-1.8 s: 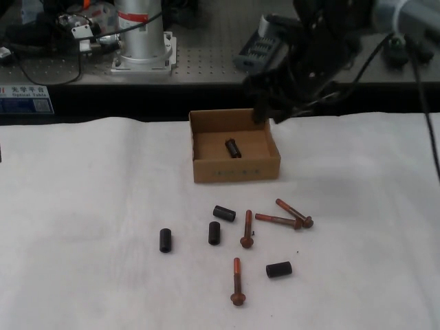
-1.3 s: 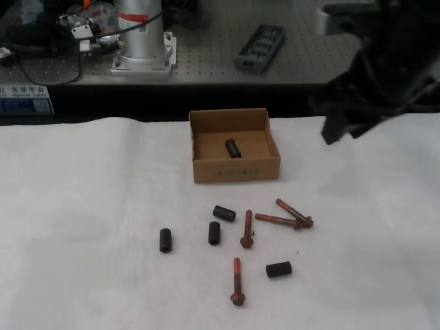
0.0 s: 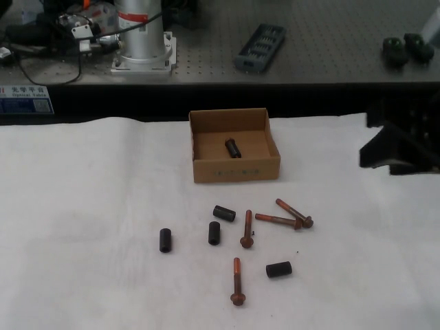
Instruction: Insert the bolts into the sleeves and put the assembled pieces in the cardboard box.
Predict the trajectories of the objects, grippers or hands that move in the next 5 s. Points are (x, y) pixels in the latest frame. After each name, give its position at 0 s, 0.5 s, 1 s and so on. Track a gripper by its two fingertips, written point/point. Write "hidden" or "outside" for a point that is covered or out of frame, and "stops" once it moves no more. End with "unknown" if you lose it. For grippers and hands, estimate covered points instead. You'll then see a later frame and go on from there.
robot's right gripper: (369, 158)/(393, 165) (308, 147)/(323, 166) (283, 177)/(289, 197) (286, 188)/(290, 204) (273, 187)/(280, 203) (273, 190)/(280, 206) (282, 199)/(288, 215) (288, 209)/(291, 225) (291, 215)/(292, 231) (288, 219)/(289, 234) (280, 219)/(281, 232)

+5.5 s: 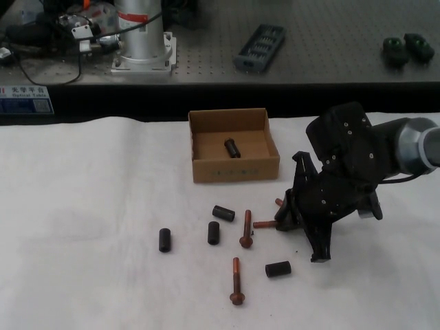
rusty bolt: (277, 224) (287, 211) (307, 198) (344, 187) (370, 178) (380, 172) (389, 165) (393, 163) (393, 163) (393, 163) (397, 161)
black sleeve: (165, 241) (165, 241) (165, 241) (165, 241) (165, 241) hidden hidden hidden hidden hidden (181, 244)
robot's left gripper: outside outside outside outside (49, 189)/(77, 190) (143, 229)/(169, 233) (161, 247)/(187, 248) (163, 239)/(189, 240) (161, 241)/(187, 242) (164, 241)/(182, 241) (171, 243)/(182, 243)
robot's right gripper: (282, 227)/(283, 230) (284, 225)/(285, 228) (306, 187)/(308, 191) (334, 203)/(338, 204) (377, 160)/(381, 159) (393, 156)/(398, 155) stops

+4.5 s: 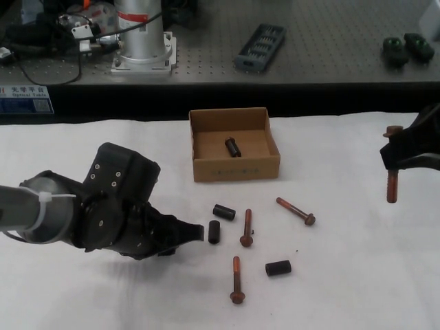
rusty bolt: (393, 163) (397, 161) (367, 144) (313, 116) (260, 89) (211, 96) (208, 95) (203, 94) (194, 90) (185, 87) (183, 91)
black sleeve: hidden (181, 244) (178, 238) (173, 227) (168, 217) (168, 177) (167, 162) (166, 155) (165, 142) (164, 128) (166, 125)
robot's left gripper: (164, 241)/(182, 241) (171, 243)/(182, 243) (204, 266)/(213, 265) (194, 244)/(203, 247) (161, 227)/(165, 232) (161, 181)/(163, 186) (160, 167)/(163, 171) (160, 164)/(163, 168) (161, 156)/(163, 160) (158, 129)/(161, 133) (158, 125)/(161, 129)
robot's right gripper: (393, 157)/(398, 156) (394, 157)/(398, 156) (399, 155)/(403, 154) (382, 141)/(387, 140) (266, 76)/(269, 78) (210, 82)/(213, 84) (210, 81)/(213, 82) (197, 81)/(201, 83) (186, 80)/(190, 82) (182, 72)/(185, 74) (179, 78)/(182, 80)

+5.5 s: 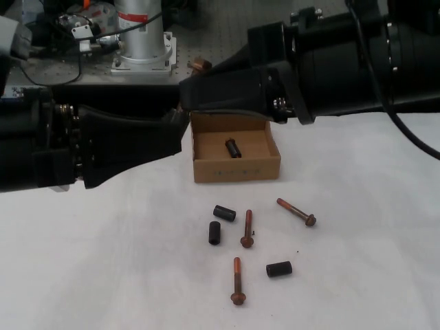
rusty bolt: (184, 103) (153, 113) (158, 102) (188, 95) (208, 105) (214, 124) (219, 144) (220, 148) stops
black sleeve: (170, 129) (159, 99) (163, 90) (192, 86) (210, 98) (215, 119) (219, 140) (220, 144) stops
assembled bolt and sleeve: (234, 150) (234, 150) (234, 150) (234, 150) (239, 151) (249, 153) (258, 156) (257, 155) (253, 154) stops
robot's left gripper: (160, 127)/(163, 131) (150, 102)/(154, 106) (145, 90)/(152, 93) (187, 88)/(194, 88) (226, 90)/(232, 90) (220, 120)/(226, 120) (223, 122)/(237, 121) (226, 113)/(226, 113) (143, 72)/(143, 72) outside (12, 136)/(12, 136)
robot's right gripper: (184, 104)/(188, 106) (181, 130)/(203, 139) (237, 193)/(258, 191) (322, 222)/(343, 214) (333, 217)/(355, 208) (342, 211)/(364, 204) (340, 206)/(362, 199) (343, 211)/(365, 204) (350, 224)/(372, 217) (356, 235)/(379, 228) (357, 236)/(380, 229)

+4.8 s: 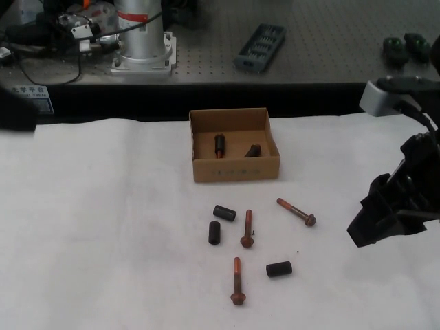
rusty bolt: (297, 212) (297, 212) (297, 212) (297, 212) (297, 212) (297, 212) (300, 209) (301, 208) (301, 207) (301, 200) (301, 199)
robot's left gripper: (38, 66)/(38, 66) outside outside outside outside outside stops
robot's right gripper: (357, 236)/(380, 229) (357, 236)/(380, 229) (313, 167)/(331, 191) (291, 204)/(294, 224) (288, 194)/(290, 210) (298, 198)/(298, 213) (307, 204)/(307, 219) (315, 210)/(315, 225) (315, 210)/(315, 225) (305, 193)/(304, 207) (306, 195)/(305, 209)

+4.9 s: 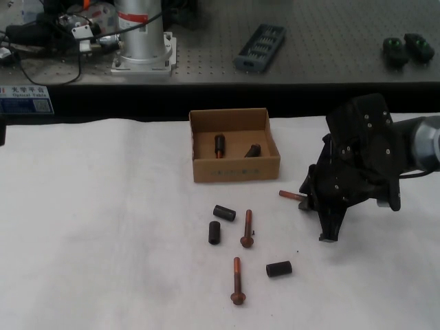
rusty bolt: (301, 199) (301, 199) (300, 199) (299, 179) (326, 160) (390, 115) (418, 115) (422, 118) stops
robot's left gripper: outside outside outside outside outside (112, 148)/(112, 148) (193, 203)/(216, 204) (212, 230)/(231, 229) (210, 222)/(228, 222) (210, 228)/(228, 227) (217, 228)/(232, 228)
robot's right gripper: (305, 193)/(303, 207) (306, 198)/(305, 211) (304, 203)/(304, 207) (298, 192)/(298, 195) (326, 157)/(329, 160) (397, 104)/(401, 105) (429, 110)/(434, 111) (430, 112)/(434, 113) (430, 112)/(434, 113) (430, 112)/(434, 113) (430, 107)/(435, 108)

